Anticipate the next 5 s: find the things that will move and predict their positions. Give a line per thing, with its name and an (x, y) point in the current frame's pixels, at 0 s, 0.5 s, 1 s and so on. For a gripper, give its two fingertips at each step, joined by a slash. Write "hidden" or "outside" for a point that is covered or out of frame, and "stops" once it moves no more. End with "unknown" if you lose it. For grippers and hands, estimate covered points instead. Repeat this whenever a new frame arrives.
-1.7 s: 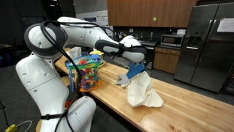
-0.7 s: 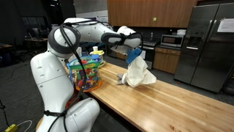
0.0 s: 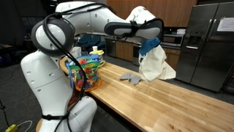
cream canvas tote bag: (156, 65) (150, 73) (143, 81) (138, 86) (135, 86) (138, 89) (150, 100) (162, 111) (156, 106) (134, 86) (123, 78)
gray cloth: (131, 78) (129, 78) (128, 77) (126, 76) (123, 75) (121, 74) (121, 74) (121, 74) (121, 74) (121, 74) hidden
gripper: (158, 43)/(157, 43) (157, 56)/(156, 57) (144, 70)/(144, 70) (127, 69)/(127, 69) (118, 67)/(118, 67) (136, 76)/(135, 76) (160, 91)/(159, 91) (173, 107)/(173, 107) (145, 89)/(145, 89) (127, 71)/(126, 71) (124, 59)/(123, 59)

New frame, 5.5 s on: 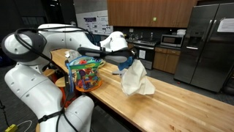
cream canvas tote bag: (136, 80) (131, 82) (126, 85) (131, 91) (142, 100) (153, 109) (152, 104) (144, 93) (148, 84) (164, 93) (166, 99)
gripper: (139, 59)/(139, 59) (150, 66)/(149, 66) (129, 67)/(128, 67) (125, 64)/(125, 64) (147, 72)/(147, 72) (168, 92)/(167, 92) (161, 97)/(160, 97) (143, 81)/(142, 81) (153, 62)/(152, 62) (174, 67)/(174, 67) (173, 75)/(173, 75)

